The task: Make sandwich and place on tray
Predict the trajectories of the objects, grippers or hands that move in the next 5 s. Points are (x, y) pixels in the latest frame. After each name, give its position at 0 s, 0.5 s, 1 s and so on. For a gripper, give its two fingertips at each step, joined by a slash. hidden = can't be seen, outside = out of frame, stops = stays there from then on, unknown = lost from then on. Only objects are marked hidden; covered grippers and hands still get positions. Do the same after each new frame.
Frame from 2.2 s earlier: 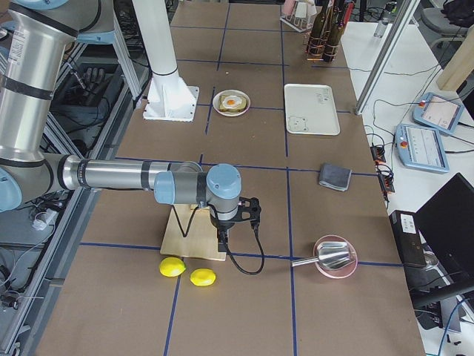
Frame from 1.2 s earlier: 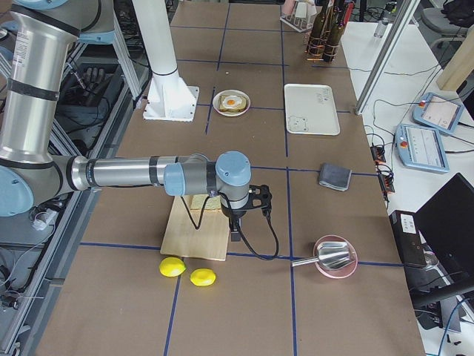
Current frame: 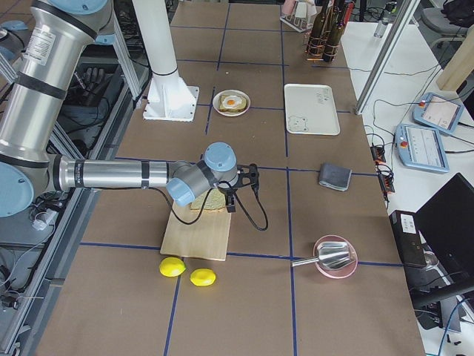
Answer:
plain bread slice: (208, 201) (208, 201) (208, 201) (208, 199) (210, 191) (211, 183) (216, 168) (232, 133) (238, 113) (237, 106) (236, 99)
robot's right gripper: (231, 185)/(233, 207) (223, 193)/(223, 213) (216, 198)/(216, 213) (212, 200)/(213, 213) (212, 205)/(212, 208) (212, 201)/(212, 203) (215, 174)/(215, 175) (232, 136)/(232, 137) (240, 107)/(240, 108) (235, 102)/(235, 103) (237, 103)/(237, 104)

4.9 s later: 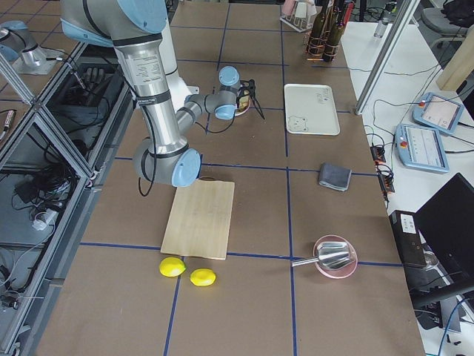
robot's left gripper: outside outside outside outside outside outside outside (267, 17)/(259, 19) (255, 45)/(251, 48) (244, 71)/(244, 73) (237, 85)/(237, 87)
robot's right gripper: (237, 103)/(237, 104) (236, 104)/(236, 105) (238, 102)/(238, 105) (246, 91)/(246, 106) (263, 104)/(263, 119) (273, 133)/(278, 149) (266, 184)/(274, 205) (234, 224)/(238, 249) (229, 230)/(233, 256) stops

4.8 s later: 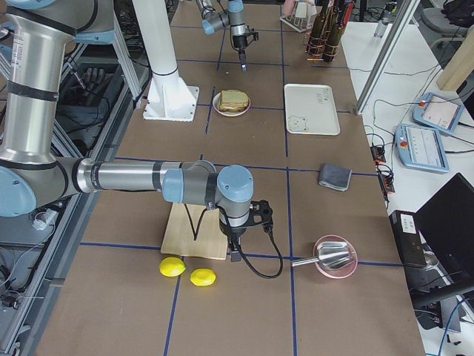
plain bread slice: (234, 98) (234, 98) (234, 98) (235, 97) (237, 97) (242, 95) (285, 92) (309, 96) (317, 100) stops
round white plate: (231, 103) (231, 103) (231, 103) (232, 103) (235, 102) (239, 101) (281, 97) (306, 101) (312, 106) stops
bread slice with fried egg: (232, 103) (232, 103) (232, 103) (233, 103) (236, 102) (240, 101) (283, 97) (307, 102) (313, 106) stops
robot's left gripper: (240, 82)/(240, 83) (234, 89)/(234, 91) (232, 94)/(232, 95) (228, 97)/(228, 97) (229, 95)/(229, 95) (246, 89)/(246, 89) (279, 88)/(279, 88) (301, 92)/(301, 92) (305, 96)/(305, 96) (307, 88)/(309, 92) (301, 59)/(300, 66)

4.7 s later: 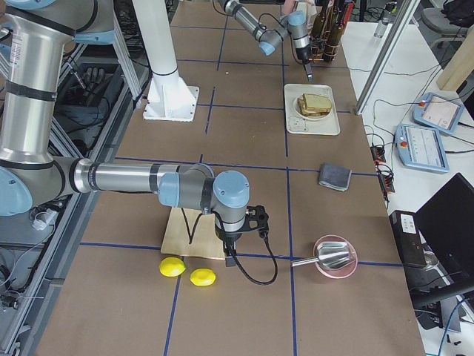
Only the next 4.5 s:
robot's left gripper: (308, 79)/(310, 85) (295, 47)/(293, 54) (282, 12)/(276, 19) outside outside outside outside stops

